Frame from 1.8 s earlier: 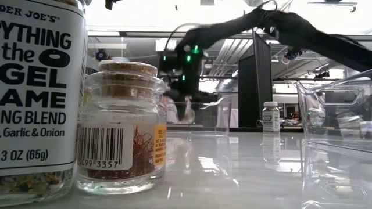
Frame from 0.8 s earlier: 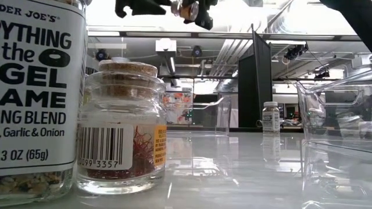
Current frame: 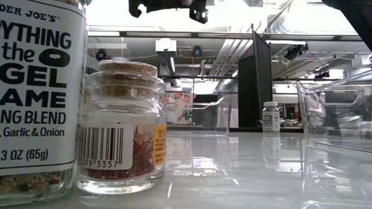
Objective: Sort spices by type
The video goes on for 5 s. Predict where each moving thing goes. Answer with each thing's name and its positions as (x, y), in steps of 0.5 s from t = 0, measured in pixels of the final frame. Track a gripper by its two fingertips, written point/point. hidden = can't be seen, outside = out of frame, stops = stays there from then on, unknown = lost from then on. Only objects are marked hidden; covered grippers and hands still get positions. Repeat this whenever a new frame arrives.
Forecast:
small corked glass saffron jar: (184, 1) hidden hidden (166, 35) (166, 78) (171, 110) (170, 120) stops
robot's left gripper: outside/(184, 3) outside outside/(185, 1) (168, 37)/(166, 41) (170, 82)/(170, 83) (174, 111)/(175, 112) (170, 117)/(171, 120) (169, 118)/(170, 121) (179, 97)/(181, 99) (178, 64)/(182, 58) (155, 43)/(157, 30)
robot's right gripper: outside/(180, 4) outside outside outside/(198, 3) outside/(213, 11) outside/(212, 10) outside/(211, 8) outside/(211, 7) outside/(208, 7) (220, 4)/(223, 17) outside

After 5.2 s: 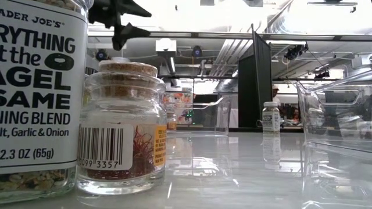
clear plastic bin: (338, 111) (338, 111) (338, 111) (338, 109) (338, 109) (338, 109) (338, 109) (338, 93) (331, 106) (330, 108) (330, 109)
robot's left gripper: (152, 33)/(152, 17) (149, 20)/(148, 2) (149, 19)/(146, 1) (149, 22)/(148, 4) stops

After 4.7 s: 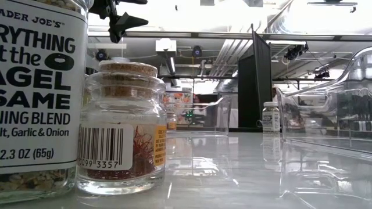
small corked glass saffron jar: hidden hidden hidden hidden hidden hidden hidden (195, 71) (193, 95) (187, 111) (188, 121)
robot's left gripper: (149, 22)/(148, 4) (149, 23)/(148, 5) (149, 23)/(148, 5) (149, 23)/(148, 5) (149, 23)/(148, 5) (152, 0)/outside outside outside (146, 20)/(151, 9) (146, 15)/(149, 2) (145, 14)/(148, 1)
robot's right gripper: outside outside outside outside outside outside outside/(189, 4) (188, 71)/(195, 74) (186, 93)/(194, 96) (181, 111)/(189, 111) (180, 118)/(190, 118)

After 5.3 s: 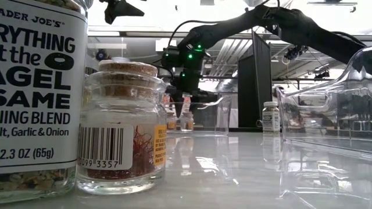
robot's left gripper: (145, 14)/(148, 1) (145, 15)/(148, 1) (144, 17)/(147, 3) (144, 17)/(147, 4) (144, 17)/(147, 4) (145, 16)/(148, 3) (150, 3)/outside (151, 1)/outside (150, 3)/outside outside outside
robot's right gripper: (178, 118)/(188, 118) (176, 109)/(188, 110) (197, 115)/(200, 115) (192, 123)/(192, 123) (196, 116)/(197, 116) (168, 95)/(168, 95) (158, 113)/(158, 113) (157, 112)/(157, 112) (162, 103)/(162, 103) (216, 82)/(216, 82) (219, 29)/(219, 29)

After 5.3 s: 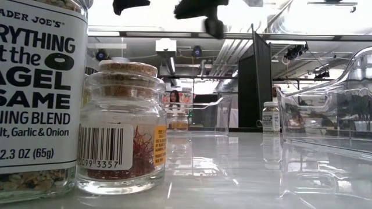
small corked glass saffron jar: (123, 129) (123, 129) (123, 129) (116, 129) (112, 129) (136, 107) (176, 70) (206, 46) (200, 74) (195, 98) (195, 106)
robot's left gripper: (151, 3)/outside outside outside outside outside outside outside outside (140, 6)/outside (140, 25)/(147, 17) (143, 27)/(148, 20)
robot's right gripper: (173, 12)/(174, 16) (188, 7)/(162, 39) outside/(156, 23) (174, 16)/(143, 79) (129, 122)/(120, 131) (109, 147)/(111, 142) (206, 64)/(189, 77) (197, 54)/(197, 55) (193, 98)/(201, 100) (186, 103)/(197, 104) (187, 116)/(199, 117)

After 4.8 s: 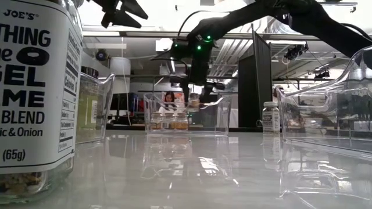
small corked glass saffron jar: (195, 102) (195, 113) (195, 113) (194, 116) (193, 120) stops
robot's left gripper: (142, 27)/(148, 19) (142, 28)/(148, 21) (142, 29)/(148, 21) (142, 29)/(148, 21) (142, 30)/(148, 21) (141, 31)/(147, 22) (142, 29)/(148, 20) (142, 29)/(148, 20) (142, 28)/(148, 19) (144, 13)/(150, 2) (147, 5)/outside
robot's right gripper: (186, 107)/(197, 109) (188, 118)/(199, 119) (187, 119)/(199, 119) (185, 119)/(200, 120) (180, 100)/(194, 101) (175, 109)/(176, 109) (178, 124)/(178, 124) (179, 123)/(179, 123) (157, 112)/(157, 112) (156, 110)/(156, 110) (152, 116)/(152, 116)

